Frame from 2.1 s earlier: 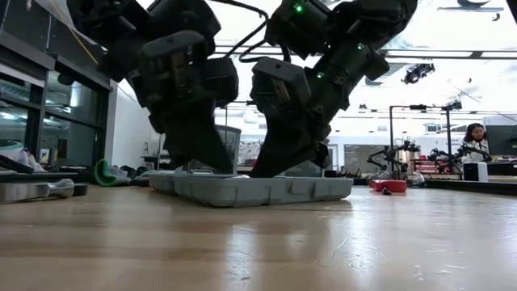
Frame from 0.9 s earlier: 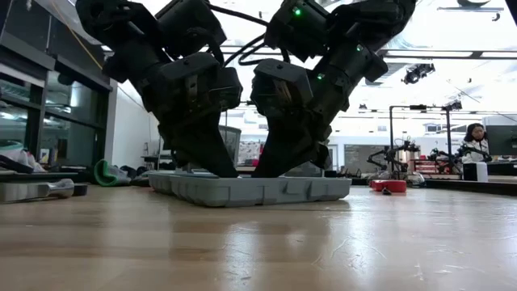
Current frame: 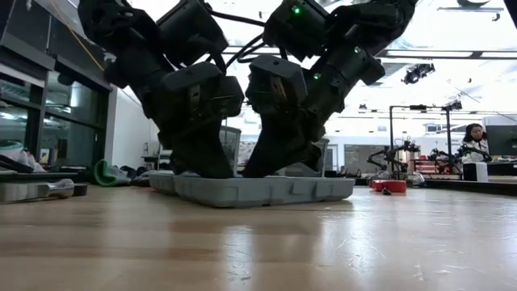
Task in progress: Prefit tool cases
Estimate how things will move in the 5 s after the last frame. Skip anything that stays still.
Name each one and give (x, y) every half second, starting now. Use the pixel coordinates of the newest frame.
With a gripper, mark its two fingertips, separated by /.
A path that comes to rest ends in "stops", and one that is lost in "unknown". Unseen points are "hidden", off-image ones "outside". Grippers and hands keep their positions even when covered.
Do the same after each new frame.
robot's left gripper: (218, 216)/(218, 216) (211, 167)/(211, 167) (181, 166)/(181, 166) (196, 164)/(196, 164) (143, 164)/(143, 163) (144, 197)/(144, 197) (177, 192)/(177, 192) (169, 150)/(169, 150) (165, 152)/(165, 152) (171, 172)/(177, 171) (166, 191)/(170, 191)
robot's right gripper: (249, 179)/(249, 179) (247, 170)/(247, 170) (268, 143)/(268, 143) (303, 133)/(303, 133) (313, 160)/(313, 160) (329, 187)/(329, 187) (331, 188)/(331, 188) (326, 149)/(326, 149) (329, 134)/(329, 134) (331, 137)/(331, 137) (332, 139)/(332, 139)

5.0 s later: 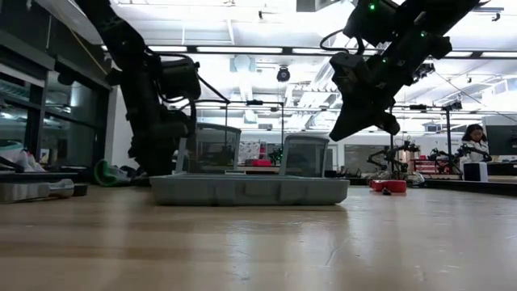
red-handled screwdriver: hidden (186, 182) (186, 182) (185, 182) (184, 182) (200, 173) (219, 132) (228, 127) (230, 151) (232, 161) (234, 155)
robot's left gripper: (166, 191)/(170, 191) (169, 167)/(169, 167) (192, 165)/(194, 163) (183, 182)/(194, 177) (203, 179)/(212, 176) (193, 187)/(196, 186) (215, 129)/(218, 126) (224, 143)/(225, 138) (230, 178)/(233, 173) (211, 178)/(213, 175) (218, 163)/(219, 160)
robot's right gripper: (332, 139)/(332, 139) (340, 144)/(340, 144) (339, 145)/(339, 145) (339, 145)/(339, 145) (339, 145)/(339, 145) (340, 145)/(340, 145) (340, 145)/(340, 145) (341, 145)/(341, 145) (347, 147)/(347, 147) stops

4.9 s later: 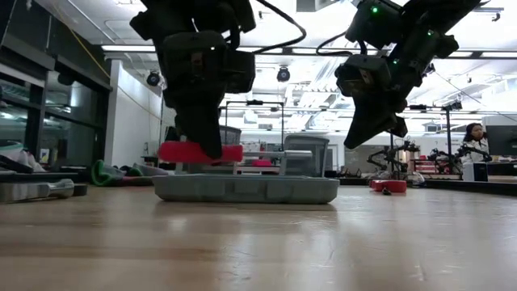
grey plastic tool case: (246, 188) (246, 188) (246, 188) (246, 188) (246, 188) (250, 188) (259, 188) (264, 189) stops
red-handled screwdriver: (234, 153) (234, 162) (233, 171) (236, 173) (238, 176) (239, 177) hidden hidden hidden hidden hidden
robot's left gripper: (218, 163)/(219, 159) (217, 165)/(217, 162) (217, 175)/(218, 168) (221, 164)/(222, 159) (217, 158)/(217, 158) (194, 181)/(194, 181) (205, 186)/(205, 186) (216, 181)/(216, 181) (237, 132)/(237, 132) (234, 179)/(234, 179) (240, 84)/(240, 84)
robot's right gripper: (347, 147)/(347, 147) (346, 146)/(346, 146) (346, 146)/(346, 146) (346, 146)/(346, 146) (320, 118)/(320, 118) (269, 146)/(269, 146) (272, 182)/(272, 182) (285, 191)/(285, 191) (285, 185)/(285, 185) (285, 185)/(285, 185) (271, 112)/(271, 112)

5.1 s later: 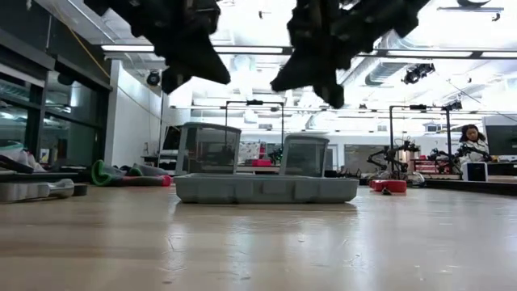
robot's left gripper: (231, 82)/(231, 82) (221, 114)/(221, 114) (210, 151)/(210, 151) (214, 169)/(218, 167) (210, 189)/(212, 189) (203, 159)/(203, 159) (216, 136)/(216, 135) (227, 172)/(227, 171) (226, 181)/(227, 178) (237, 146)/(238, 142) (217, 141)/(216, 135)
robot's right gripper: (273, 93)/(273, 93) (308, 99)/(308, 99) (312, 109)/(312, 109) (313, 142)/(313, 142) (308, 156)/(308, 156) (308, 155)/(308, 155) (302, 151)/(302, 151) (301, 151)/(301, 151) (301, 151)/(301, 151) (270, 125)/(270, 125) (275, 132)/(275, 132)

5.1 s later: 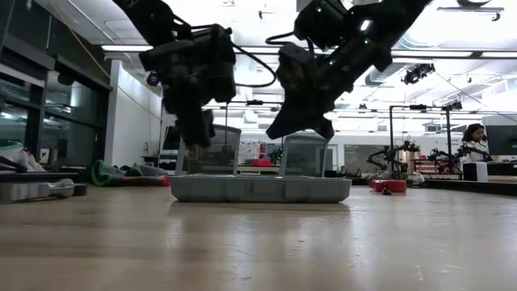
robot's left gripper: (208, 146)/(206, 140) (210, 170)/(210, 169) (204, 179)/(203, 179) (211, 177)/(211, 176) (227, 172)/(225, 171) (229, 194)/(221, 197) (223, 188)/(223, 188) (239, 172)/(238, 171) (244, 187)/(241, 187) (240, 198)/(239, 198) (243, 162)/(243, 161)
robot's right gripper: (271, 135)/(271, 135) (261, 145)/(261, 145) (262, 145)/(262, 145) (262, 145)/(262, 145) (265, 148)/(265, 148) (265, 149)/(265, 149) (265, 149)/(265, 149) (272, 156)/(272, 156) stops

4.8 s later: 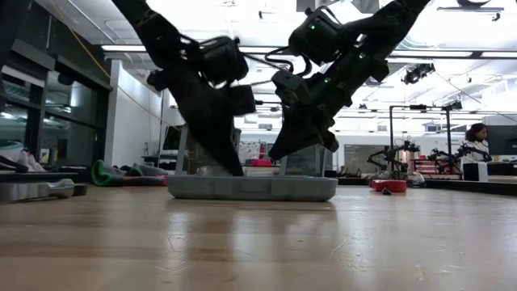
grey plastic tool case: (252, 188) (252, 188) (254, 188) (252, 188) (251, 188) (252, 188) (252, 188) (253, 188) (258, 188) (262, 188) (263, 188)
robot's left gripper: (242, 177)/(242, 176) (238, 173)/(237, 172) (236, 179)/(236, 178) (236, 180)/(235, 177) (233, 162)/(233, 159) (212, 154)/(212, 153) (220, 150)/(220, 150) (220, 174)/(220, 174) (223, 185)/(223, 185) stops
robot's right gripper: (273, 156)/(273, 156) (273, 156)/(273, 156) (274, 157)/(274, 157) (274, 157)/(274, 157) (273, 156)/(273, 156) (268, 152)/(268, 152) (260, 156)/(260, 156) (261, 170)/(261, 170) (262, 189)/(262, 189) (263, 179)/(263, 179) (262, 191)/(262, 191)

